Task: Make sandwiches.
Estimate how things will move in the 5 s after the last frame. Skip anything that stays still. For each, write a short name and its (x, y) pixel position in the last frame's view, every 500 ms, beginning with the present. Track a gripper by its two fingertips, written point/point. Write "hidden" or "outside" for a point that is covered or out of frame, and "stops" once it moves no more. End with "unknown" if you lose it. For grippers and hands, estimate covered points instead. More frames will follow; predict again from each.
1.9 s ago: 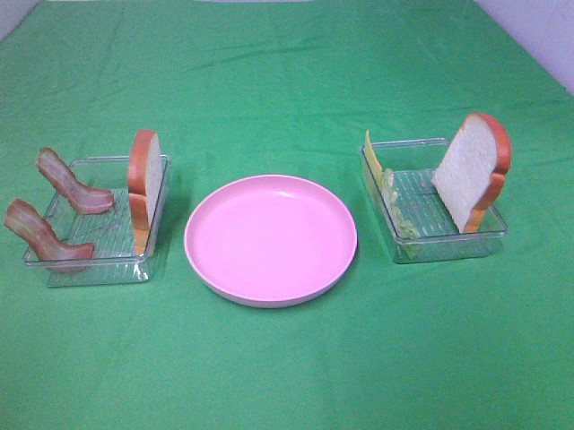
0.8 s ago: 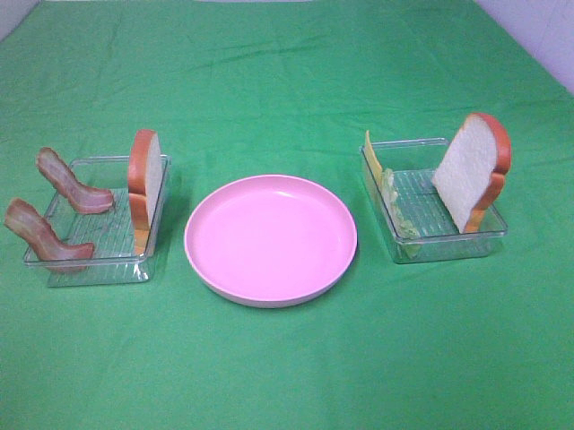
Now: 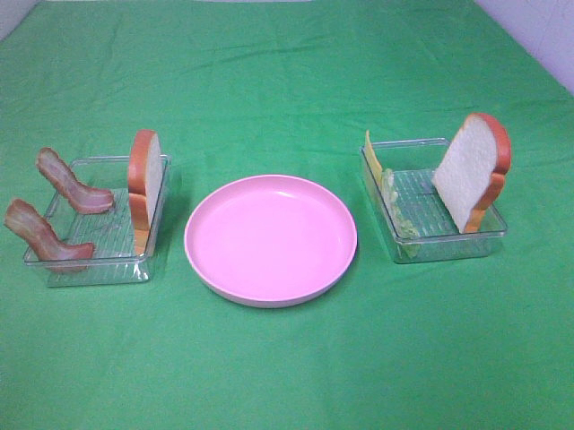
white bread slice: (144, 190) (144, 190) (144, 190) (144, 190) (144, 190) (144, 190) (144, 190) (144, 178) (143, 142) (174, 117) (235, 148)
left gripper: outside outside outside outside outside outside outside (117, 171)/(167, 178) (113, 125)/(150, 136) (132, 99)/(168, 108) (188, 136)/(224, 138)

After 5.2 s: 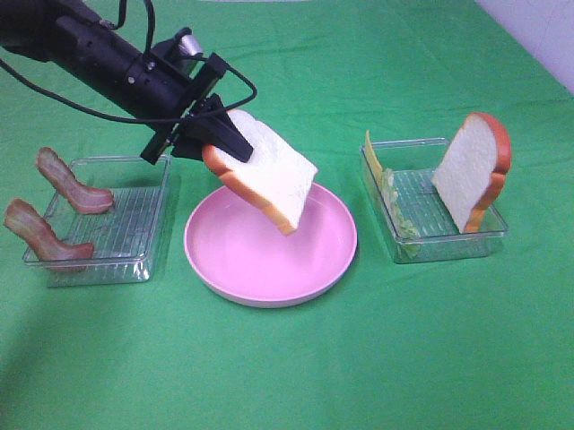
white bread slice: (261, 170) (289, 215) (279, 228) (272, 239) (270, 245) stops
left gripper: (215, 160)/(248, 160) (246, 199)/(280, 203) (234, 211)/(273, 213) (197, 188)/(246, 197) (150, 137)/(206, 154) outside outside outside outside outside outside
right gripper: outside outside outside outside outside outside outside outside outside (527, 152)/(561, 149) (447, 160)/(495, 156)

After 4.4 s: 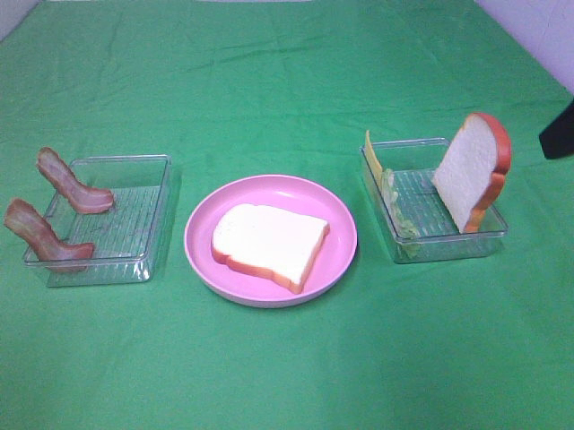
green lettuce leaf: (397, 213) (397, 213) (397, 213) (399, 207) (403, 197) (406, 186) (362, 191) (294, 204) (226, 217) (244, 233) (265, 238)
right gripper: (544, 150)/(572, 148) (463, 158)/(508, 155) (383, 166)/(443, 161) (378, 178)/(427, 172) (391, 173)/(422, 169) (405, 169)/(418, 166) (363, 175)/(371, 173) (294, 187)/(302, 185) (225, 199)/(234, 197) (263, 219)/(273, 215) (270, 219)/(313, 216)

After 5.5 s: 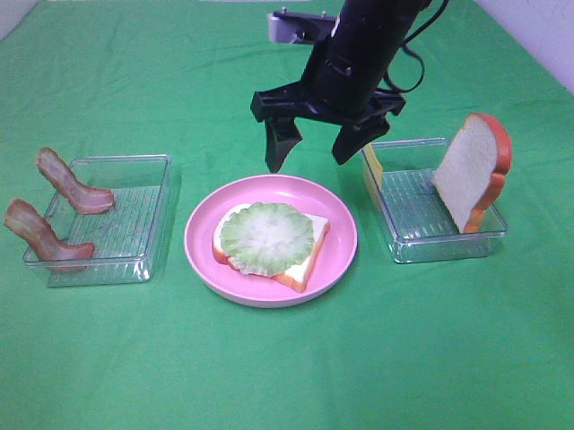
left gripper: outside outside outside outside outside outside outside (0, 210)/(23, 212) (0, 212)/(55, 213) (6, 223)/(54, 225) (30, 215)/(41, 220)
right gripper: (273, 172)/(340, 164) (363, 173)/(439, 152) (502, 330)/(572, 327) outside outside outside outside outside outside outside outside

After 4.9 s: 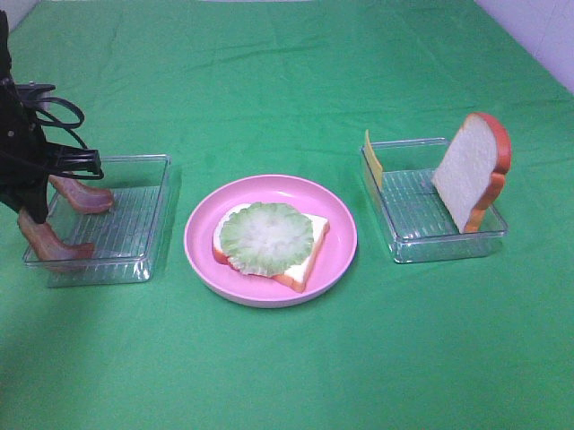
bacon strip: (50, 240) (55, 221) (106, 162) (228, 133) (270, 191) (274, 216) (258, 214) (252, 214) (253, 217) stops
left gripper: (30, 218)/(40, 223) (35, 194)/(45, 200) (90, 135)/(101, 140) (217, 108)/(227, 108) (259, 171)/(270, 170) (254, 197)/(266, 198) (228, 194)/(263, 190) (170, 173)/(223, 168) (88, 139)/(147, 139) (6, 106)/(71, 109) (0, 144)/(66, 150)

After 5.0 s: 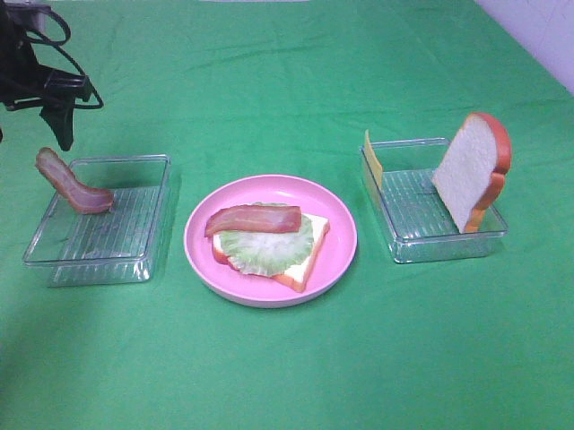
bacon strip: (73, 185) (73, 185) (73, 185) (72, 186) (72, 185) (75, 186) (78, 183) (142, 122) (198, 138) (249, 175) (280, 197)
left gripper: (0, 144)/(66, 150) (20, 171)/(82, 174) (30, 176)/(81, 178) (37, 183)/(77, 185) (39, 174)/(76, 176) (48, 176)/(64, 177) (51, 172)/(59, 173) (121, 111)/(129, 109) (179, 126)/(188, 124) (232, 163)/(241, 162) (264, 185)/(273, 185)

